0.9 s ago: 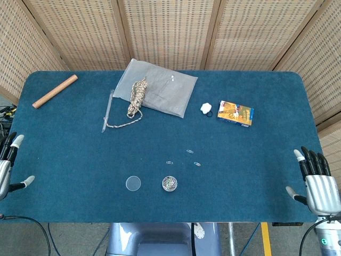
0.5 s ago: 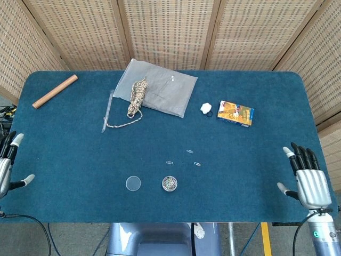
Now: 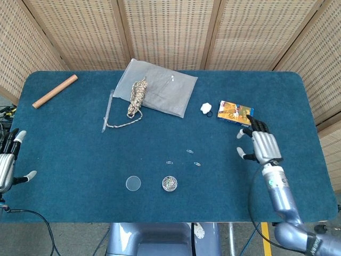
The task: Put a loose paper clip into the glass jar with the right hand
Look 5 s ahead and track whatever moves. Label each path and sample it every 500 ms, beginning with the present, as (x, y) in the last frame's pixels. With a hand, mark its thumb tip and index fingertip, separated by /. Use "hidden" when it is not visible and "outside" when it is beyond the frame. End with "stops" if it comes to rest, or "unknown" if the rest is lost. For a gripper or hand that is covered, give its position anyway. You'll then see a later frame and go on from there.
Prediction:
silver paper clip: (190, 151) (190, 151) (190, 151) (190, 151) (190, 151) (190, 153) (185, 153) (172, 169) (165, 184) (169, 183) (169, 183)
right robot hand: (238, 148)/(238, 138) (209, 151)/(209, 142) (194, 153)/(193, 146) (191, 153)/(190, 147) (191, 153)/(191, 149) (192, 154)/(192, 151) (187, 154)/(186, 151) (174, 169)/(173, 167) (165, 183)/(164, 180) (167, 183)/(165, 179) (169, 182)/(165, 177)

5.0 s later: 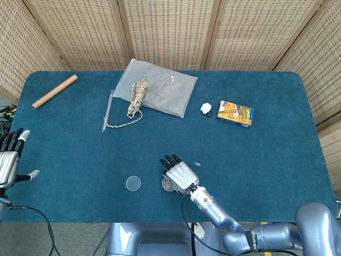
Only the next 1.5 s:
left robot hand: (38, 171)/(29, 131) (38, 172)/(28, 131) (32, 180)/(20, 140) (28, 185)/(15, 145)
right robot hand: (169, 182)/(165, 177) (178, 175)/(170, 164) (240, 177)/(238, 152) (278, 179)/(278, 144)

